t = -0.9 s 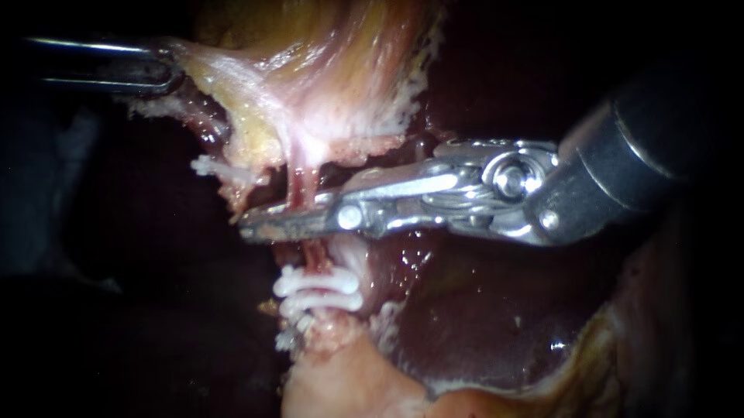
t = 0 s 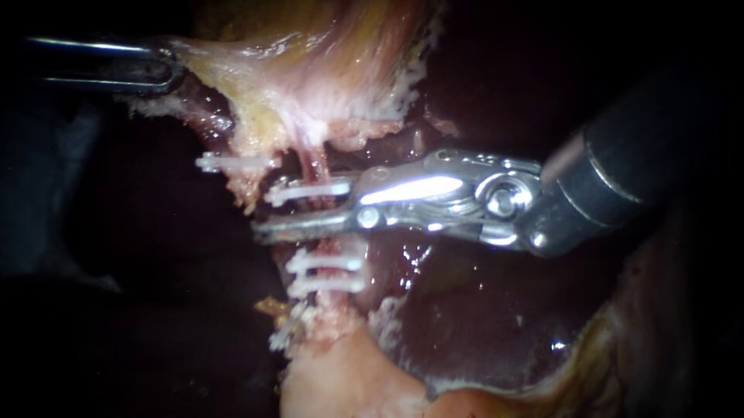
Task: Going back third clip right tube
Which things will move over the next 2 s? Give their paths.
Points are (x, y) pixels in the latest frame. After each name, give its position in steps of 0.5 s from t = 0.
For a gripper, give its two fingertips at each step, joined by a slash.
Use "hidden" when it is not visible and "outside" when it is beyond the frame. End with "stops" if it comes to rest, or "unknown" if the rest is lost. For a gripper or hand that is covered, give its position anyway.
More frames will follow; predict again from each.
white plastic surgical clip: (308, 193) (301, 188) (300, 187) (313, 189) (324, 190)
left gripper: (181, 71)/(178, 78) (180, 71)/(177, 78) (179, 71)/(176, 78) (199, 75)/(196, 82) (215, 79)/(212, 86)
right gripper: (274, 190)/(255, 232) (288, 175)/(276, 236) (396, 176)/(392, 250) (429, 187)/(428, 265) (456, 195)/(457, 278)

